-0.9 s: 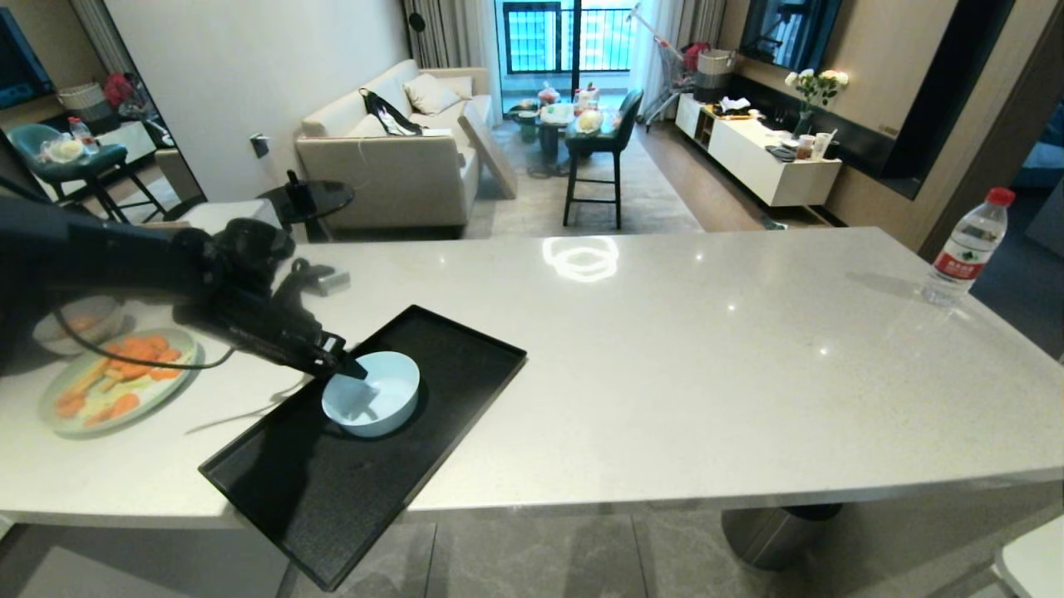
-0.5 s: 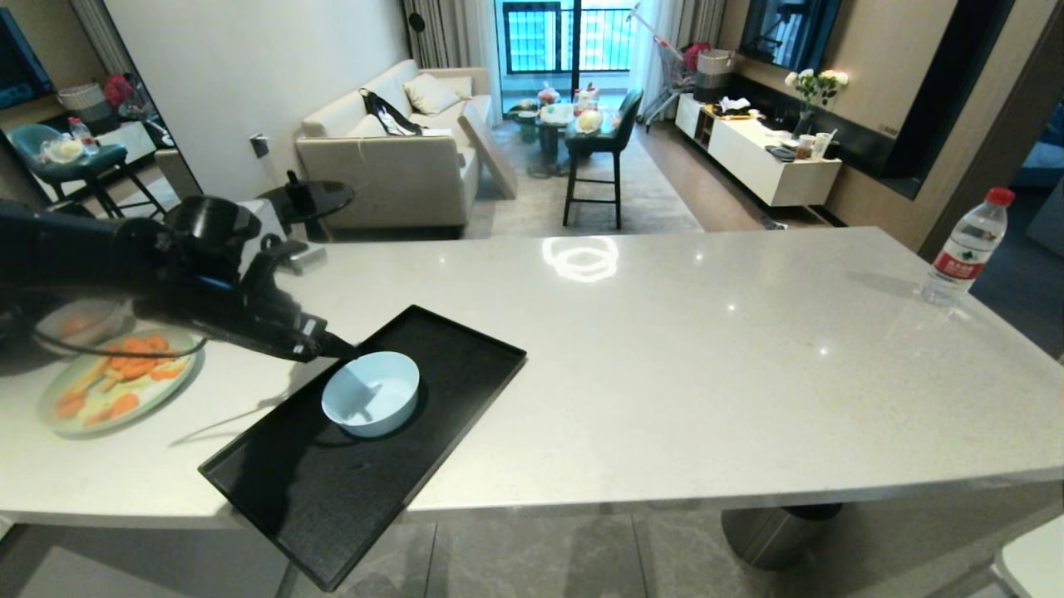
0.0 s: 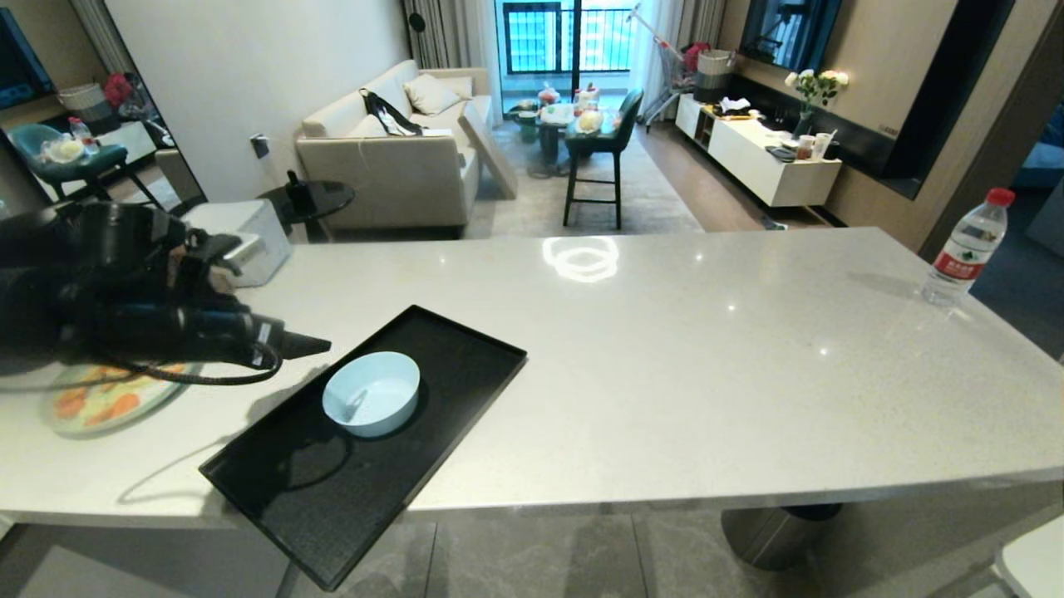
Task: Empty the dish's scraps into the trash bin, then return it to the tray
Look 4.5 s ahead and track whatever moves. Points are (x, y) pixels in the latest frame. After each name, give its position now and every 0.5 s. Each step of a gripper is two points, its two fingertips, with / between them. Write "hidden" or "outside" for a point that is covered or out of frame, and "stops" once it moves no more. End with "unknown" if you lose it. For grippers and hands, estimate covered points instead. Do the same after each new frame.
robot's left gripper: (271, 334)/(332, 347) (210, 367)/(262, 374) (217, 394)/(219, 394) (199, 442)/(201, 443) (184, 547)/(187, 548) outside outside outside stops

